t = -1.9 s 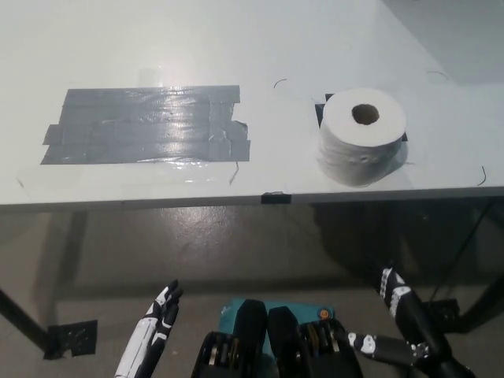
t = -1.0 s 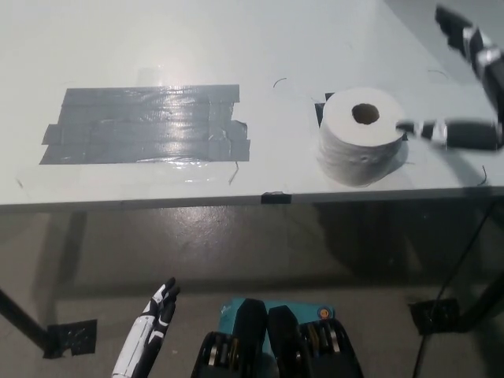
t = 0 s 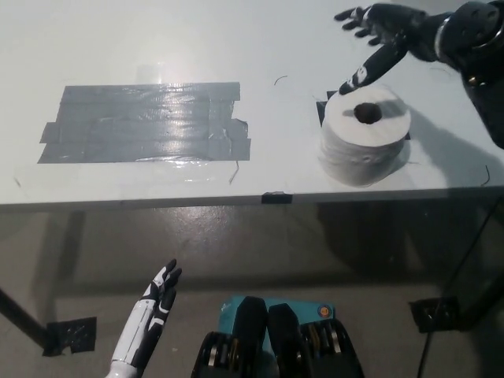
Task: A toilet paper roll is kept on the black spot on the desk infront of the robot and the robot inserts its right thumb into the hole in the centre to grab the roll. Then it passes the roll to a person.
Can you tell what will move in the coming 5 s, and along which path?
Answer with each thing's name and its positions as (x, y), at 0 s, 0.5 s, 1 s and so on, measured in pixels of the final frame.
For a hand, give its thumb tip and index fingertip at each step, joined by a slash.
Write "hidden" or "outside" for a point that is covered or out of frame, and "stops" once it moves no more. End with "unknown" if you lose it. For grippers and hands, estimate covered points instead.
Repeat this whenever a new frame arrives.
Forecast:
white toilet paper roll: (364, 136) (364, 136) (364, 136) (364, 136) (364, 136) (362, 137) (358, 132) (354, 131) (358, 127) (366, 114) (377, 103)
left robot hand: (172, 289)/(175, 260) (172, 287)/(175, 258) (174, 286)/(176, 256) (175, 286)/(177, 257) (176, 286)/(178, 256) (177, 284)/(180, 255) (179, 280)/(182, 250) (182, 273)/(186, 243) (185, 267)/(188, 237) (185, 265)/(188, 235) (187, 256)/(189, 227)
right robot hand: (340, 92)/(335, 18) (339, 104)/(332, 43) (362, 118)/(358, 60) (369, 119)/(365, 61) (366, 119)/(363, 62) (357, 120)/(361, 76) (354, 116)/(352, 77) (352, 115)/(357, 86) (364, 111)/(371, 85) (388, 112)/(388, 95) (402, 115)/(382, 118)

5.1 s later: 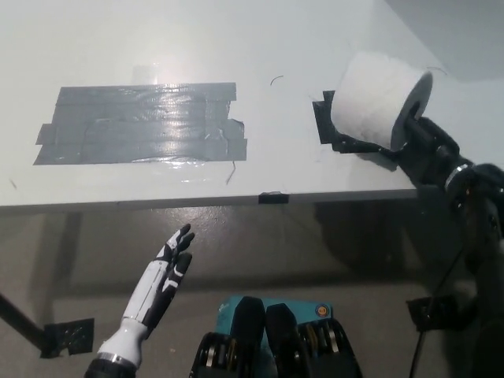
white toilet paper roll: (380, 102) (373, 101) (391, 88) (383, 19) (328, 35) (298, 89) (276, 83) (287, 14) hidden hidden hidden
left robot hand: (187, 254)/(189, 224) (191, 237)/(191, 208) (193, 220)/(194, 191) (194, 217)/(196, 187) (194, 217)/(197, 187) (194, 217)/(197, 187) (195, 217)/(198, 186) (197, 218)/(199, 189) (193, 227)/(195, 199) (188, 246)/(190, 220) (184, 261)/(186, 235)
right robot hand: (405, 116)/(380, 123) (397, 126)/(364, 134) (412, 122)/(370, 126) (411, 47)/(366, 63) (353, 53)/(358, 49) (314, 111)/(335, 79) (292, 104)/(315, 56) (333, 85)/(358, 17) (358, 144)/(391, 63) (352, 265)/(383, 185) (352, 297)/(384, 228)
human hand: outside outside (279, 25)/(302, 38) (241, 98)/(276, 160) (237, 66)/(270, 128) (283, 43)/(259, 118) (252, 43)/(245, 120) (244, 12)/(259, 55) outside outside outside

